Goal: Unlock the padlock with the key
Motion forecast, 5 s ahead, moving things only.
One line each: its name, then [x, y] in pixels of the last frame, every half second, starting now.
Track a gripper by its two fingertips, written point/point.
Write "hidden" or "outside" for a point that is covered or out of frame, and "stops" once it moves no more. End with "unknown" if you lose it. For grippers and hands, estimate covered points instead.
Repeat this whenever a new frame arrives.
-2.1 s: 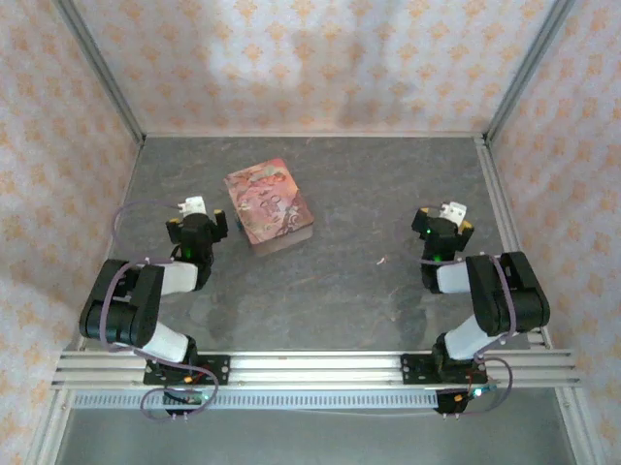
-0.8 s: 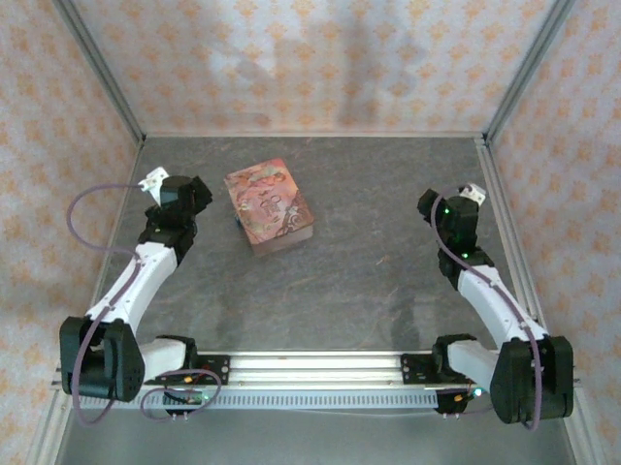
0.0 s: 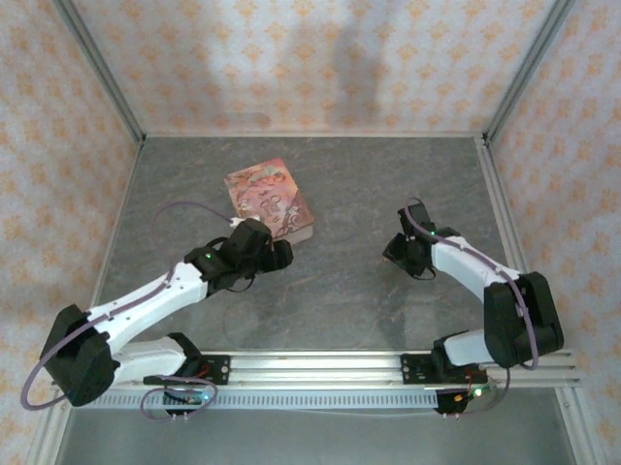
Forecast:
small silver key on a ring: [381, 261] [381, 261] hidden [376, 221] [364, 199] [363, 196] [363, 196] [363, 197] [363, 200] [364, 200] hidden
robot's left gripper: [259, 257]/[286, 251] [262, 258]/[289, 251] [262, 257]/[289, 251] [278, 218]/[312, 212] [325, 205]/[344, 207] [362, 201]/[375, 210] [362, 206]/[370, 213] [355, 210]/[362, 216] [348, 202]/[364, 215] [361, 197]/[372, 208] [368, 199]/[372, 202]
robot's right gripper: [391, 255]/[403, 263] [386, 258]/[395, 264] [387, 257]/[387, 257] [384, 209]/[384, 209] [367, 203]/[367, 203] [364, 200]/[364, 200] [363, 201]/[363, 201] [363, 202]/[363, 202] [363, 206]/[363, 206] [363, 207]/[363, 207] [362, 211]/[362, 211]

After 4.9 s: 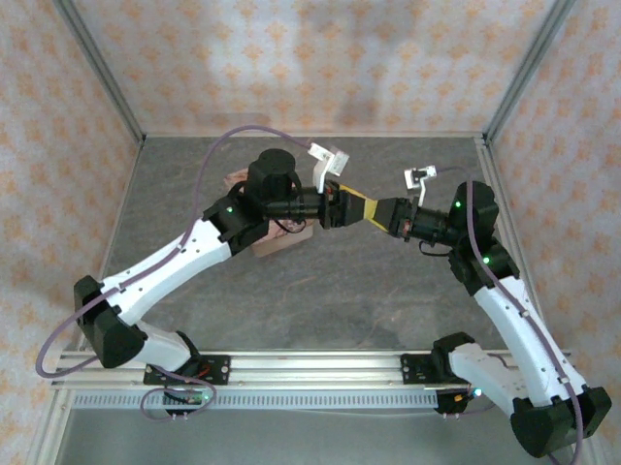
small silver key on a ring: hidden [357, 212] [355, 215] [354, 215] hidden hidden hidden [367, 196] [360, 200] [350, 199] [350, 199]
robot's left gripper: [367, 199]/[374, 204] [365, 200]/[366, 200] [358, 200]/[359, 201] [358, 200]/[359, 200] [360, 196]/[360, 196] [362, 191]/[362, 192] [344, 185]/[358, 192] [332, 187]/[352, 192] [326, 182]/[344, 179] [333, 189]/[350, 184] [335, 189]/[355, 183]
robot's right gripper: [362, 210]/[362, 210] [362, 214]/[362, 214] [367, 222]/[371, 224] [373, 208]/[374, 207] [354, 213]/[356, 210] [355, 206]/[355, 206] [355, 210]/[355, 210] [367, 204]/[367, 204] [361, 205]/[361, 205] [355, 200]/[355, 200] [354, 197]/[354, 197]

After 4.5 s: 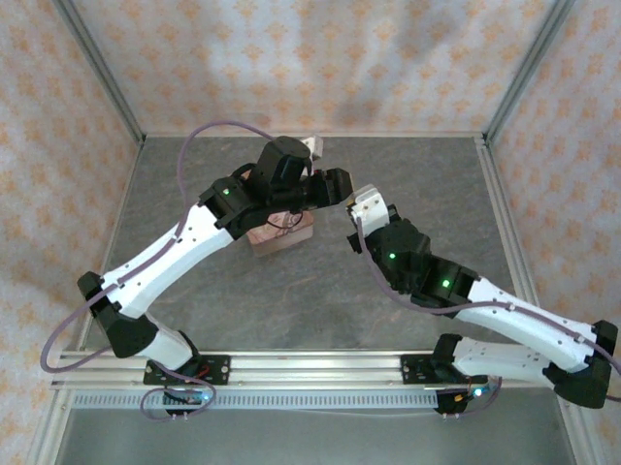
robot's left gripper: [333, 189]/[350, 184] [335, 189]/[355, 183] [344, 186]/[347, 185] [345, 183]/[345, 183] [340, 191]/[341, 191] [345, 181]/[346, 181] [345, 178]/[346, 178] [344, 178]/[344, 178] [330, 177]/[343, 178] [241, 208]/[276, 197] [231, 244]/[265, 232]
robot's right gripper: [355, 200]/[355, 200] [354, 197]/[354, 197] [352, 198]/[352, 198] [362, 202]/[380, 194] [359, 190]/[367, 189] [353, 189]/[352, 189] [351, 189]/[350, 189] [350, 190]/[349, 190] [355, 193]/[355, 193] [363, 201]/[363, 201] [363, 209]/[363, 209]

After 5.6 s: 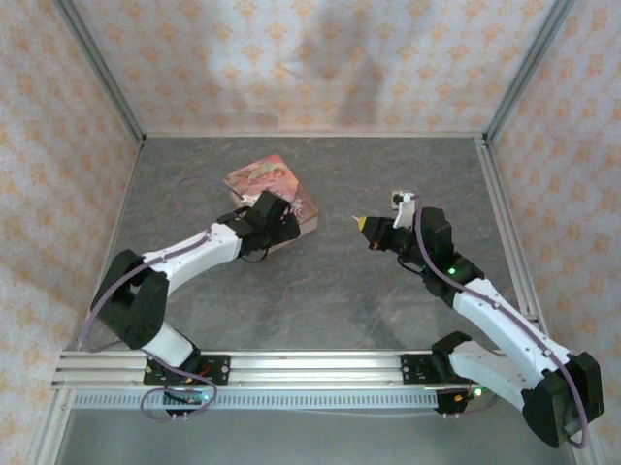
pink book-shaped box: [272, 202] [276, 199] [281, 195] [284, 194] [292, 200] [311, 219] [313, 221] [315, 223] [318, 222] [322, 220] [322, 219]
small blue padlock: hidden hidden hidden [263, 218] [273, 228] [306, 250] [311, 253] [314, 254] [315, 253] [322, 251] [320, 250]
robot's left gripper: [258, 237]/[290, 227] [293, 226]/[323, 220] [231, 171]/[265, 159] [218, 172]/[242, 163] [232, 181]/[254, 174] [244, 212]/[266, 204] [235, 213]/[267, 202] [265, 258]/[296, 257] [291, 259]/[319, 265] [306, 255]/[331, 266] [326, 256]/[346, 271]
robot's right gripper: [363, 219]/[363, 219] [370, 222]/[370, 222] [368, 220]/[368, 220] [361, 217]/[361, 217] [352, 209]/[352, 209] [366, 208]/[366, 208] [377, 203]/[377, 203] [351, 158]/[351, 158] [331, 176]/[331, 176] [326, 179]/[326, 179] [325, 176]/[325, 176]

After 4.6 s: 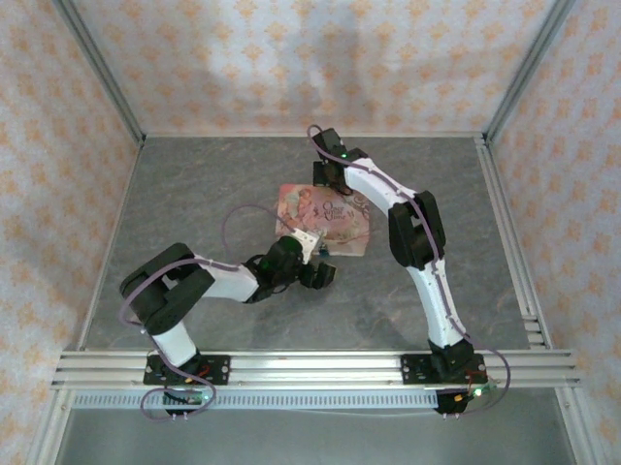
pink book-shaped box: [323, 220] [322, 219] [321, 217] [320, 216] [318, 216] [316, 219] [316, 223] [327, 220] [335, 219] stops
small blue padlock: [323, 251] [319, 249] [316, 248] [313, 246] [311, 246] [308, 249] [305, 253] [318, 251] [328, 251] stops
robot's left gripper: [312, 256]/[333, 268] [327, 257]/[346, 270] [312, 251]/[333, 263] [306, 249]/[329, 261] [304, 248]/[326, 260] [300, 249]/[324, 262] [296, 250]/[321, 263] [311, 247]/[329, 258] [326, 256]/[342, 266] [322, 254]/[342, 264] [331, 254]/[346, 262]

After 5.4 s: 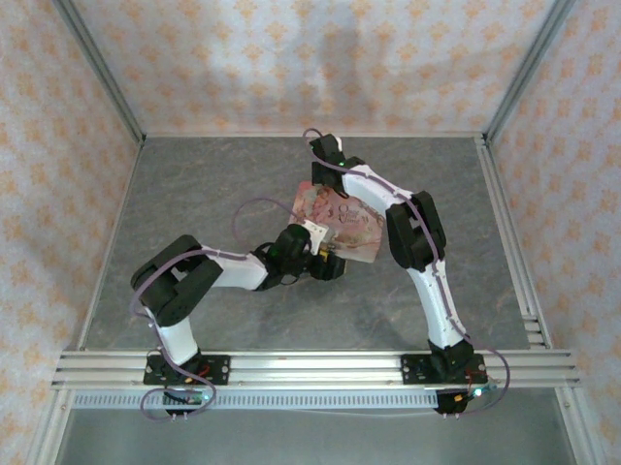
pink book-shaped box: [337, 221] [334, 222] [332, 223] [329, 225] [333, 226] [337, 226] [337, 219] [337, 212] [338, 208] stops
small blue padlock: [330, 249] [328, 251] [326, 254] [322, 258] [328, 255] [332, 254] [333, 246] [335, 238] [337, 234] [339, 231] [341, 229]
robot's left gripper: [327, 254]/[345, 262] [319, 253]/[339, 261] [329, 257]/[347, 265] [320, 257]/[341, 264] [328, 258]/[342, 263] [335, 258]/[341, 260] [339, 257]/[339, 257] [333, 242]/[333, 242] [332, 236]/[333, 236] [336, 229]/[336, 229] [339, 224]/[339, 223]
robot's right gripper: [326, 175]/[326, 175] [325, 175]/[325, 175] [325, 175]/[325, 175] [323, 178]/[323, 178] [322, 179]/[322, 179] [322, 179]/[322, 179] [324, 180]/[324, 180] [347, 176]/[347, 176] [373, 199]/[373, 199] [376, 228]/[376, 228] [377, 242]/[377, 242]

